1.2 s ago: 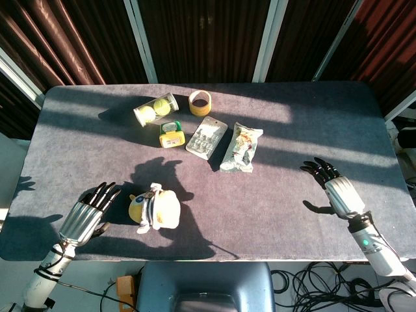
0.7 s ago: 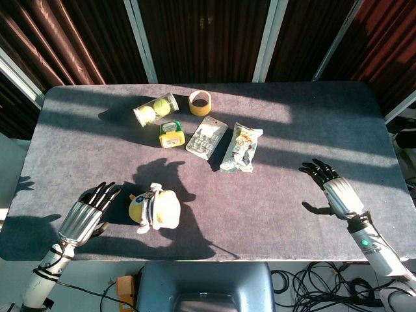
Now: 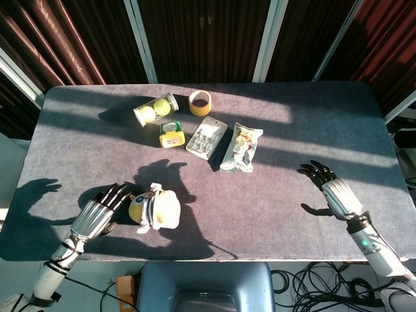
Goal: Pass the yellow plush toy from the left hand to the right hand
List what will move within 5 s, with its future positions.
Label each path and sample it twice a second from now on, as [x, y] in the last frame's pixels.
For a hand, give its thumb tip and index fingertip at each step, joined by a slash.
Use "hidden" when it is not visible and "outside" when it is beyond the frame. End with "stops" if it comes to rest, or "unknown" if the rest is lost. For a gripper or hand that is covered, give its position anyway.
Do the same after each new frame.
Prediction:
yellow plush toy: [155, 209] [156, 211] [160, 211] [171, 207] [191, 210] [204, 211] [206, 204] [204, 201] [202, 201] stops
left robot hand: [116, 224]/[131, 192] [130, 227]/[144, 197] [139, 226]/[147, 201] [150, 221]/[155, 198] [172, 224]/[177, 200] [184, 225]/[190, 203] [184, 220]/[193, 195] [151, 222]/[164, 190] [97, 224]/[104, 189] [75, 225]/[74, 189] [68, 226]/[65, 190]
right robot hand: [301, 204]/[297, 170] [300, 205]/[296, 172] [300, 205]/[296, 172] [303, 206]/[299, 173] [310, 208]/[307, 173] [316, 211]/[314, 176] [322, 219]/[319, 185] [317, 219]/[314, 184] [301, 216]/[298, 182] [255, 216]/[247, 180] [215, 218]/[205, 181]

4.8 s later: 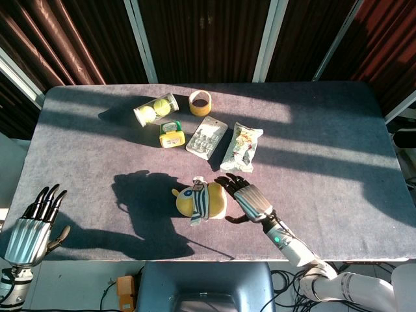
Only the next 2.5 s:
yellow plush toy: [202, 201] [196, 201] [208, 194] [269, 192] [294, 191] [296, 191]
left robot hand: [69, 226]/[66, 190] [66, 226]/[62, 190] [70, 228]/[67, 192] [73, 229]/[73, 193] [74, 229]/[75, 193] [71, 232]/[72, 196]
right robot hand: [226, 217]/[214, 180] [200, 218]/[191, 183] [215, 212]/[206, 183] [275, 209]/[268, 180] [296, 212]/[291, 174] [326, 223]/[330, 178]

